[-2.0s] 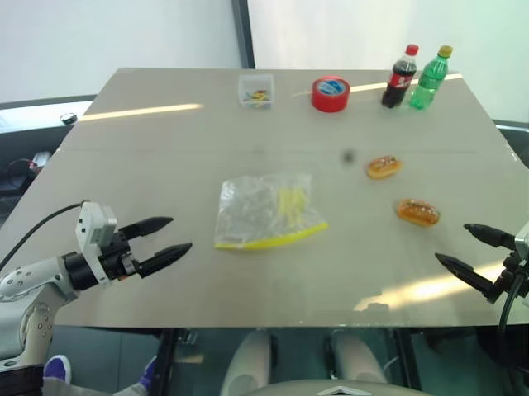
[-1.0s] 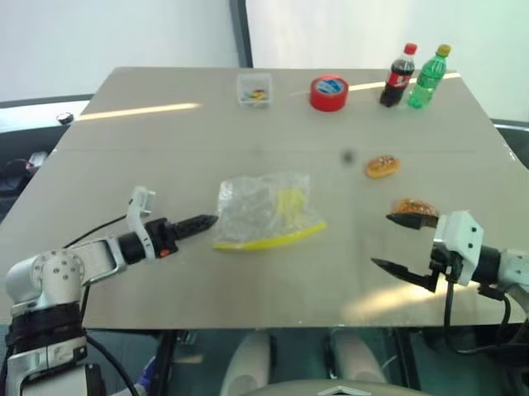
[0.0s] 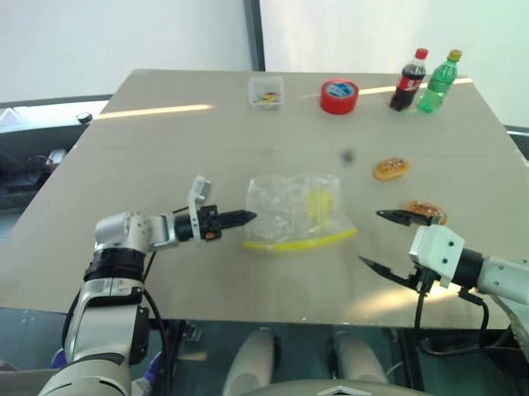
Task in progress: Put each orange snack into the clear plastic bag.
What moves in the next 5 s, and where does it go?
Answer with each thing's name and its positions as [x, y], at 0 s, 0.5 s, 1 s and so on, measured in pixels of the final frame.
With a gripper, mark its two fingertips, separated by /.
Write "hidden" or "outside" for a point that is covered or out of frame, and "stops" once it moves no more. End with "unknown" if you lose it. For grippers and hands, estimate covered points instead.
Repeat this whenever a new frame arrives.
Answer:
clear plastic bag with yellow zipper: [297, 212] [298, 163] [283, 173] [274, 196] [280, 195] [288, 175] [282, 154] [277, 139] [277, 154] [278, 168] [279, 163]
left gripper: [254, 215]/[257, 215] [266, 164]/[269, 166] [253, 176]/[255, 177] [232, 222]/[246, 206] [256, 205]/[262, 200] [276, 175]/[279, 176] [275, 156]/[277, 158] [269, 148]/[272, 150] [268, 161]/[271, 155] [266, 174]/[271, 159] [268, 158]/[271, 159]
right gripper: [376, 212]/[359, 257] [343, 188]/[328, 228] [328, 172]/[312, 206] [338, 195]/[321, 235] [344, 192]/[326, 232] [348, 180]/[329, 215] [335, 162]/[320, 186] [317, 157]/[312, 165] [323, 166]/[313, 180] [328, 175]/[315, 196] [328, 179]/[312, 202]

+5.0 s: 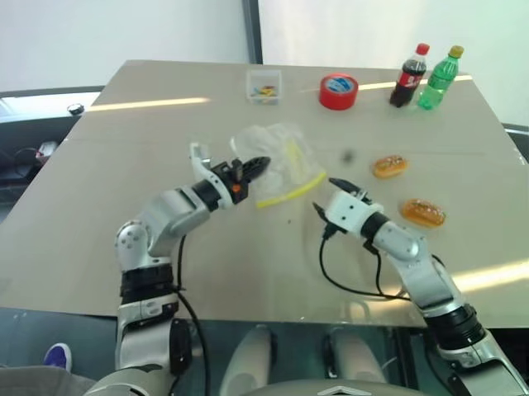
clear plastic bag with yellow zipper: [279, 163] [277, 134] [281, 131] [298, 149] [316, 166] [322, 163] [327, 155] [331, 155] [321, 163] [325, 167] [329, 167]
left gripper: [268, 158]/[271, 159] [273, 132]/[275, 133] [278, 131]/[281, 132] [291, 147]/[294, 148] [305, 163]/[307, 164] [311, 163]/[313, 164] [311, 160]/[313, 161] [308, 162]/[310, 162] [304, 168]/[307, 169] [307, 172]/[310, 172] [302, 179]/[305, 181]
right gripper: [328, 179]/[312, 202] [327, 156]/[307, 178] [332, 145]/[309, 168] [344, 168]/[323, 190] [357, 191]/[337, 213] [360, 184]/[344, 201] [368, 168]/[360, 178] [374, 158]/[369, 163] [365, 163]/[346, 189] [361, 153]/[355, 167] [364, 148]/[361, 151]

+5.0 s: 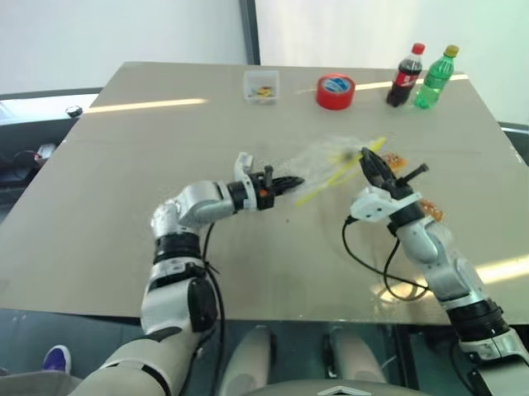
clear plastic bag with yellow zipper: [329, 167] [341, 147] [333, 146] [324, 147] [320, 148] [312, 156] [301, 159] [295, 163] [288, 167] [292, 172] [286, 164]
left gripper: [302, 179]/[305, 181] [269, 186]/[283, 200] [277, 171]/[294, 187] [284, 159]/[303, 173] [293, 161]/[300, 166] [280, 169]/[282, 172] [258, 169]/[261, 172] [254, 172]/[256, 174] [255, 177]/[258, 180] [264, 188]/[266, 191] [255, 185]/[258, 187]
right gripper: [364, 148]/[361, 151] [382, 120]/[379, 123] [367, 120]/[365, 124] [353, 124]/[351, 127] [344, 131]/[341, 134] [353, 140]/[337, 159] [341, 143]/[318, 177] [325, 153]/[308, 179] [308, 165]/[302, 173] [322, 175]/[316, 179] [331, 159]/[312, 191]

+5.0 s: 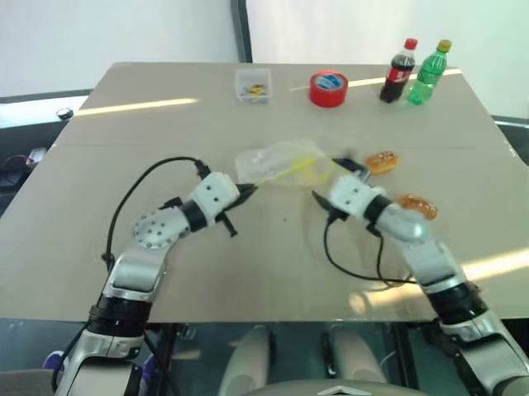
clear plastic bag with yellow zipper: [286, 164] [272, 155] [282, 160] [292, 164] [302, 172] [300, 172] [301, 170] [284, 167] [274, 167] stops
orange bread roll: [416, 207] [417, 208] [390, 195] [362, 182] [335, 184] [314, 176] [313, 177] [298, 177] [286, 177] stops
small orange bread roll: [381, 163] [384, 163] [384, 164] [385, 164] [384, 164] [382, 163] [380, 163] [379, 162] [380, 161] [372, 152] [369, 150]
left gripper: [255, 185]/[258, 187] [248, 177]/[250, 180] [255, 179]/[258, 182] [263, 181]/[265, 184] [275, 191]/[278, 193] [283, 200]/[284, 203] [267, 184]/[269, 186] [246, 176]/[249, 178] [236, 176]/[239, 179] stops
right gripper: [331, 159]/[312, 191] [411, 176]/[383, 204] [386, 172]/[366, 195] [362, 169]/[349, 187] [337, 177]/[330, 191] [318, 172]/[311, 184] [349, 165]/[333, 183] [382, 152]/[369, 164] [384, 151]/[366, 158] [379, 147]/[355, 158] [375, 144]/[351, 149]

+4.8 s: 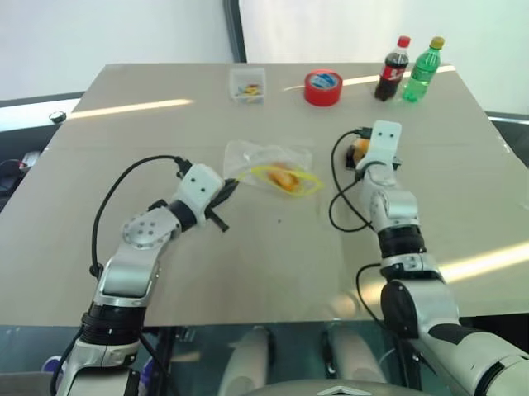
clear plastic bag with yellow zipper: [271, 168] [270, 167] [272, 167] [275, 167] [278, 167] [280, 164] [282, 163] [280, 161] [290, 150] [300, 164] [304, 189]
orange bread roll: [283, 178] [281, 177] [281, 177] [286, 177] [290, 177] [287, 167] [284, 163] [282, 162] [299, 162] [310, 170] [310, 185]
small orange bread roll: [368, 150] [372, 151] [376, 148] [346, 160] [315, 171] [305, 167] [303, 169] [300, 167] [317, 153] [329, 167] [332, 197]
left gripper: [237, 179]/[240, 181] [239, 179]/[241, 181] [241, 179]/[243, 181] [249, 182]/[251, 185] [257, 185]/[260, 188] [254, 180]/[257, 183] [253, 164]/[257, 167] [249, 157]/[252, 159] [248, 135]/[250, 137] [253, 165]/[255, 167] [257, 200]/[258, 203]
right gripper: [374, 144]/[351, 151] [376, 144]/[351, 145] [379, 141]/[366, 147] [350, 150]/[337, 156] [320, 159]/[307, 165] [316, 156]/[298, 168] [333, 165]/[313, 191] [330, 156]/[314, 186] [341, 133]/[336, 148] [352, 161]/[351, 167] [368, 203]/[361, 218]

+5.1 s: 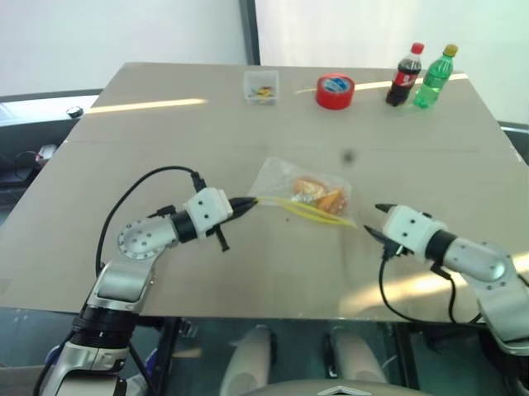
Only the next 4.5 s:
clear plastic bag with yellow zipper: [304, 192] [306, 189] [308, 188] [308, 188] [308, 188] [308, 188] [309, 187] [310, 186] [313, 180] [322, 149]
orange bread roll: [309, 188] [312, 192] [311, 191] [311, 191] [311, 191] [311, 191] [311, 191] [309, 190] [310, 189] [322, 170]
small orange bread roll: [331, 202] [331, 206] [330, 208] [330, 207] [330, 207] [330, 207] [331, 207] [331, 203] [335, 194] [352, 165]
left gripper: [256, 198]/[258, 201] [273, 181]/[274, 184] [275, 178]/[278, 181] [276, 178]/[278, 181] [277, 177]/[279, 180] [277, 177]/[279, 180] [277, 173]/[279, 176] [275, 170]/[276, 173] [271, 167]/[273, 170] [273, 116]/[275, 120]
right gripper: [374, 205]/[364, 225] [292, 177]/[286, 201] [287, 169]/[282, 188] [288, 167]/[283, 185] [288, 166]/[284, 184] [287, 170]/[285, 181] [292, 174]/[291, 180] [308, 180]/[306, 186] [347, 184]/[345, 190] [382, 124]/[379, 130]

